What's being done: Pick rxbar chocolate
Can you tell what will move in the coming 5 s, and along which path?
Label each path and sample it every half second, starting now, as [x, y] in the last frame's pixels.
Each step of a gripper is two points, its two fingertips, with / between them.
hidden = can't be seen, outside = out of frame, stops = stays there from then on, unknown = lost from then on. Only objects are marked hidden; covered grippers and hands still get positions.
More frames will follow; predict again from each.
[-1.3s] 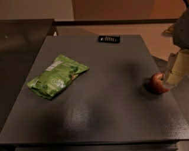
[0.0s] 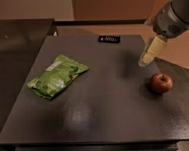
black rxbar chocolate bar: [109, 39] [109, 39] [109, 39] [109, 39] [109, 39] [109, 39] [109, 39] [109, 39] [109, 39] [106, 40] [105, 41]
robot gripper: [142, 64]/[146, 23] [132, 57]/[140, 22] [122, 49]/[133, 22] [117, 48]/[130, 25] [113, 48]/[127, 28] [110, 47]/[125, 28] [108, 46]/[123, 29] [107, 47]/[122, 31] [107, 48]/[122, 32] [110, 45]/[116, 38] [113, 42]/[114, 39]

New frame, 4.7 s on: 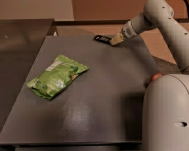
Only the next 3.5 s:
black rxbar chocolate bar: [105, 40] [106, 41] [107, 42] [109, 42] [111, 42] [112, 38] [112, 31] [112, 26]
robot gripper: [111, 44]/[114, 40] [113, 42]/[115, 38] [115, 40]/[115, 37] [117, 37]/[116, 35] [117, 33]/[115, 30] [116, 27]/[115, 24] [116, 19]/[115, 16] [116, 14]/[115, 10]

